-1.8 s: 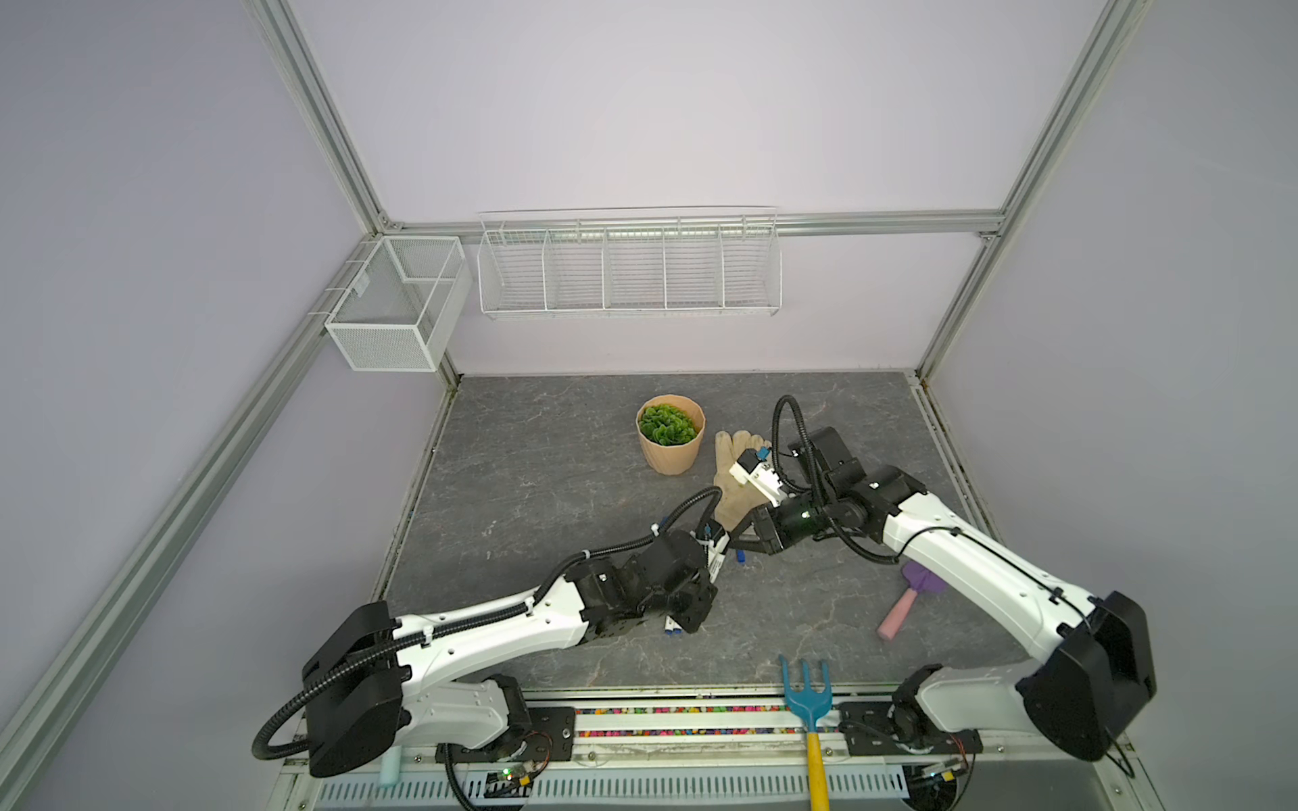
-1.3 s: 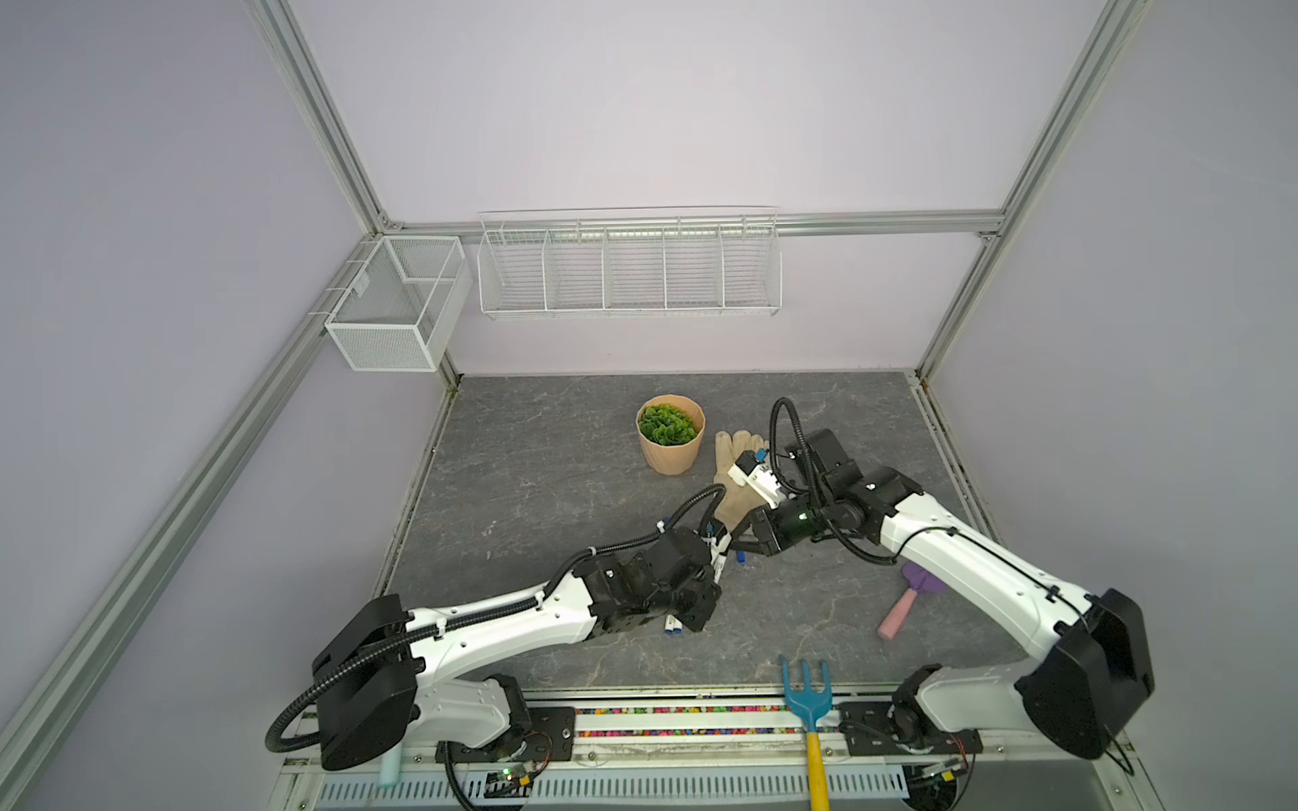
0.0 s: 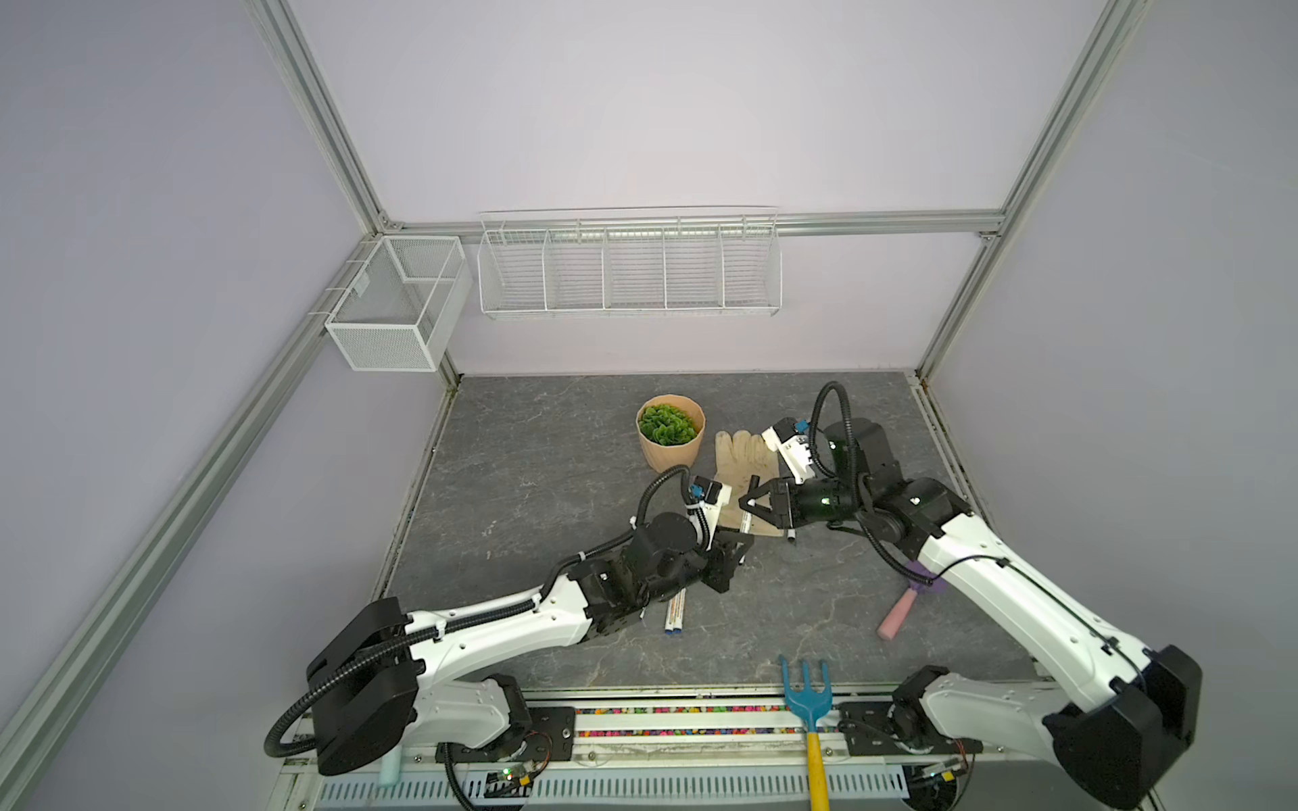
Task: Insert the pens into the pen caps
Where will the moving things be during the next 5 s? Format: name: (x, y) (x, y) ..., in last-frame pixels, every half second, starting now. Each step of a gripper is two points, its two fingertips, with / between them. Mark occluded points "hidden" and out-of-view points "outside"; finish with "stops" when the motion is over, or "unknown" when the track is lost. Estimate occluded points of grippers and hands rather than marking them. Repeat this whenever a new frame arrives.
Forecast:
white pen with black tip: (744, 521) (783, 526) (809, 529) stops
black pen cap: (755, 483) (787, 492) (807, 501) hidden hidden hidden hidden hidden hidden hidden hidden
white pen with blue tip: hidden hidden hidden hidden hidden hidden hidden hidden (651, 545) (670, 556) (682, 557)
left gripper: (740, 535)/(752, 539) (702, 539)/(716, 542) (655, 551)/(673, 556) (646, 565)/(664, 570) (646, 570)/(667, 576) (649, 568)/(671, 574) (647, 569)/(668, 575) (653, 569)/(668, 573) (651, 560)/(661, 561) (665, 552)/(676, 552) (676, 548)/(688, 548)
right gripper: (740, 499)/(744, 509) (777, 498)/(785, 504) (799, 499)/(815, 505) (774, 484)/(781, 492) (758, 480)/(760, 488) (755, 485)/(757, 492) (755, 487)/(756, 493) (755, 488)/(756, 494) (734, 499)/(736, 506) (692, 516)/(695, 524) (674, 522)/(678, 531)

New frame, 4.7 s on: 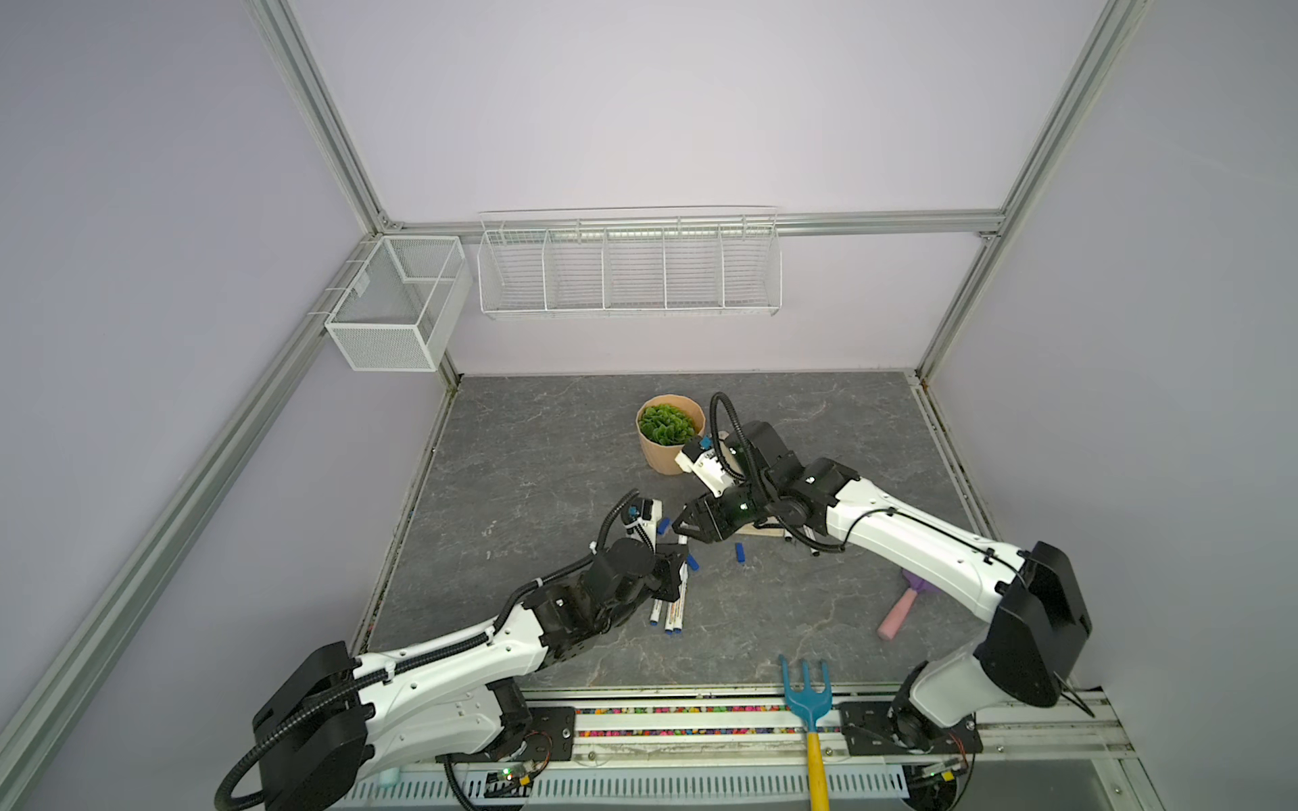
white pen with blue tip: (681, 562) (682, 555) (684, 547) (685, 530) (685, 529) (677, 534) (667, 539) (669, 539) (671, 539) (694, 545) (705, 545)
blue pen cap: (740, 551) (740, 551) (740, 551) (740, 551) (740, 551) hidden hidden (740, 551) hidden (720, 495) (710, 501)
left gripper: (675, 549)/(688, 549) (676, 547)/(689, 547) (677, 545)/(689, 545) (681, 545)/(695, 545) (683, 540)/(697, 540) (674, 544)/(688, 544) (663, 549)/(675, 549) (665, 551)/(677, 551) (667, 549)/(679, 549) (689, 558)/(704, 558) (700, 559)/(714, 559)
right gripper: (673, 523)/(677, 531) (674, 522)/(678, 530) (675, 521)/(679, 529) (681, 510)/(683, 518) (680, 511)/(682, 519) (704, 530)/(710, 536) (734, 554)/(746, 558) (732, 551)/(746, 556) (732, 549)/(742, 554) (714, 487)/(716, 493) (702, 490)/(704, 496)

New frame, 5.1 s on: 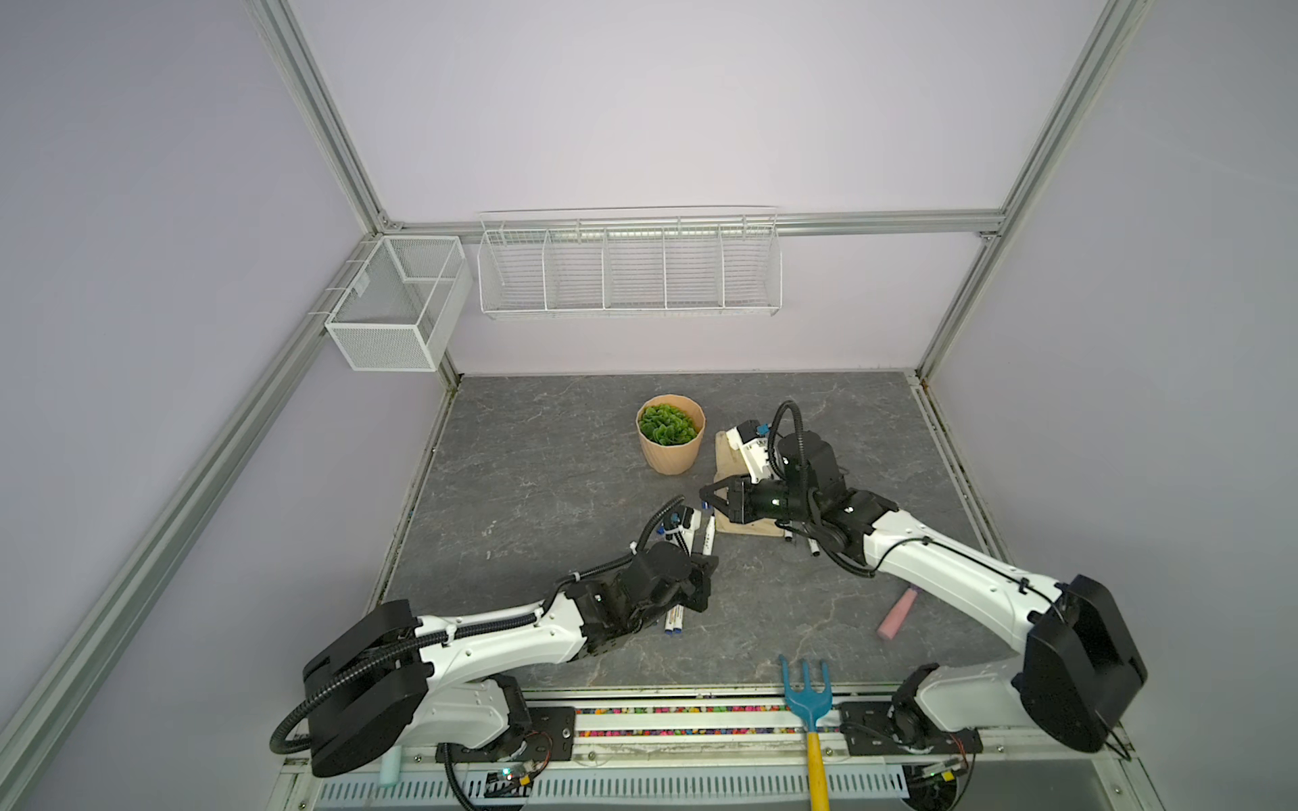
right gripper: (700, 491)/(702, 497) (704, 491)/(706, 498) (705, 493)/(708, 500) (704, 497)/(708, 503) (706, 499)/(708, 505) (705, 500)/(707, 506) (703, 501)/(705, 507) (709, 496)/(711, 504) (710, 511)/(712, 519) (702, 516)/(704, 524) (695, 510)/(699, 518)

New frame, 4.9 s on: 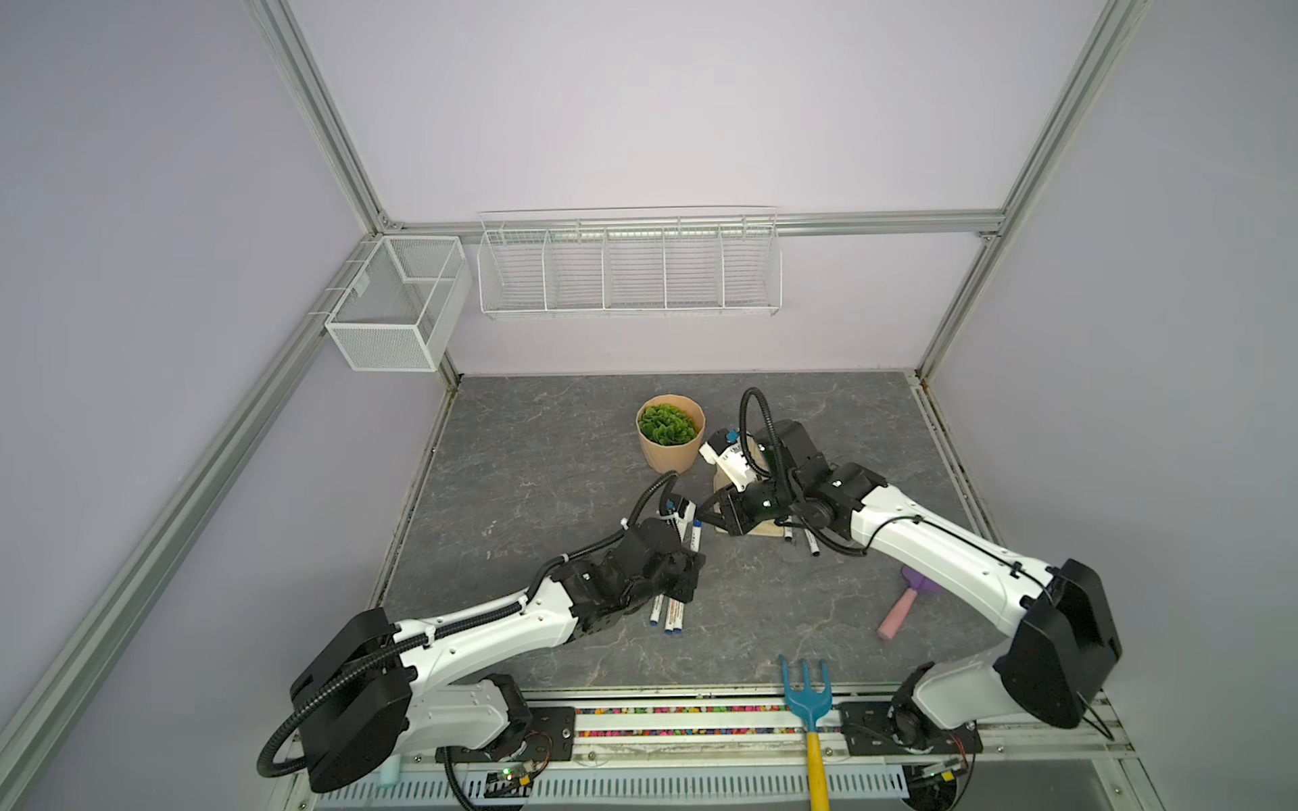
white pen with blue tip: (694, 549) (700, 542) (697, 535) (703, 525) (710, 515) (720, 505) (736, 494) (746, 497) (756, 502) stops
blue pen cap: (698, 521) (703, 514) (698, 506) (701, 493) (704, 480) (715, 469) (737, 459) (748, 466) (756, 476) stops
left gripper: (689, 556)/(704, 558) (696, 551)/(711, 553) (693, 547)/(707, 549) (699, 537)/(713, 538) (706, 527)/(719, 526) (703, 522)/(717, 521) (686, 525)/(703, 526) (675, 546)/(694, 549) (666, 571)/(684, 574) (661, 587)/(678, 591) (660, 591)/(675, 595)
right gripper: (694, 511)/(698, 519) (700, 510)/(704, 518) (702, 519)/(704, 527) (703, 507)/(706, 516) (705, 496)/(707, 505) (712, 485)/(714, 495) (728, 476)/(730, 484) (740, 485)/(742, 494) (751, 498)/(753, 508) stops

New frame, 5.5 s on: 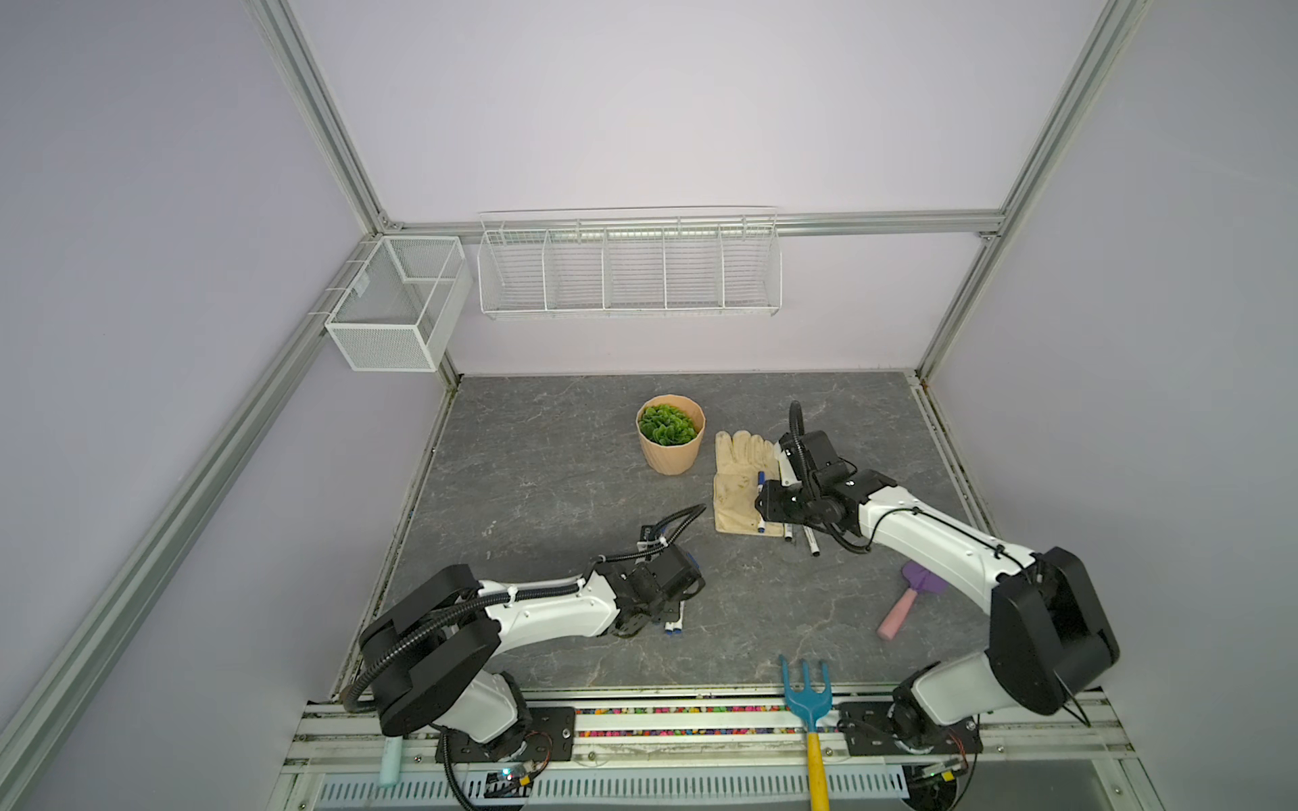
white pen with blue tip: hidden (684, 539) (690, 544) (694, 539) (695, 535) (696, 529) (669, 517) (617, 539) (600, 543) (607, 549) (624, 549)
left gripper: (659, 594)/(671, 598) (674, 557)/(686, 558) (684, 543)/(696, 543) (688, 541)/(700, 541) (691, 538)/(703, 540) (692, 540)/(705, 541) (665, 535)/(679, 535) (615, 560)/(629, 560) (600, 566)/(614, 564) (605, 570)/(619, 568) (622, 568)/(636, 569)
right gripper: (755, 499)/(759, 511) (700, 504)/(703, 513) (688, 506)/(690, 515) (681, 517)/(684, 525) (684, 512)/(687, 521) (687, 506)/(689, 514) (685, 507)/(688, 513) (667, 533)/(675, 539) (667, 549)/(679, 551) (668, 553)/(679, 558) (680, 538)/(688, 544)

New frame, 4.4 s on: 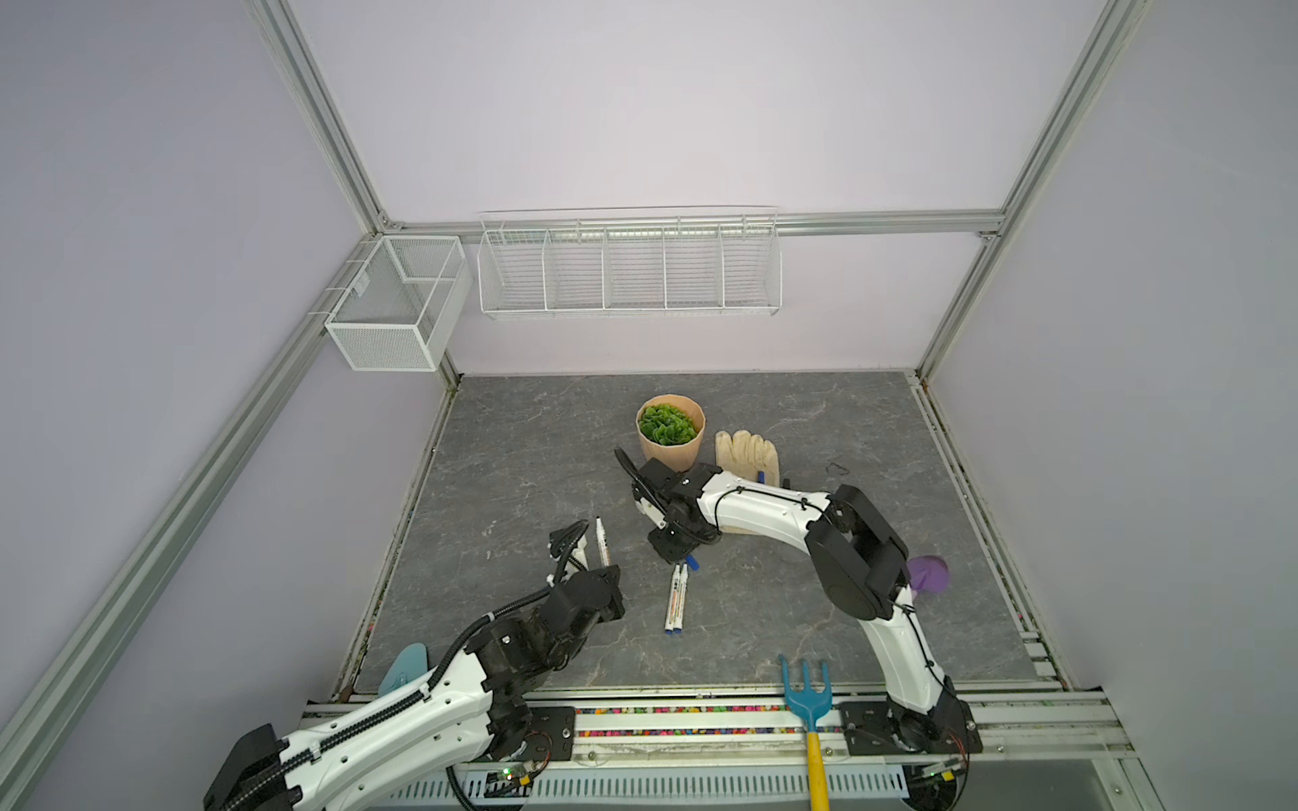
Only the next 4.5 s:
white pen with blue tip: (604, 549) (617, 549) (656, 545) (696, 540) (704, 539) (704, 538) (709, 529) (712, 526) (709, 537) (702, 537)
left gripper: (602, 570)/(617, 568) (614, 570)/(629, 570) (652, 563)/(667, 564) (690, 557)/(704, 559) (698, 554)/(712, 556) (698, 551)/(712, 554) (704, 540)/(719, 542) (708, 535)/(724, 537) (705, 546)/(719, 548) (698, 545)/(713, 547)
right gripper: (665, 556)/(677, 560) (677, 543)/(685, 549) (692, 515)/(697, 522) (707, 486)/(709, 494) (706, 485)/(708, 492) (704, 488)/(706, 494) (709, 477)/(711, 485) (712, 474)/(715, 483) (709, 490)/(711, 498) (701, 496)/(704, 504)

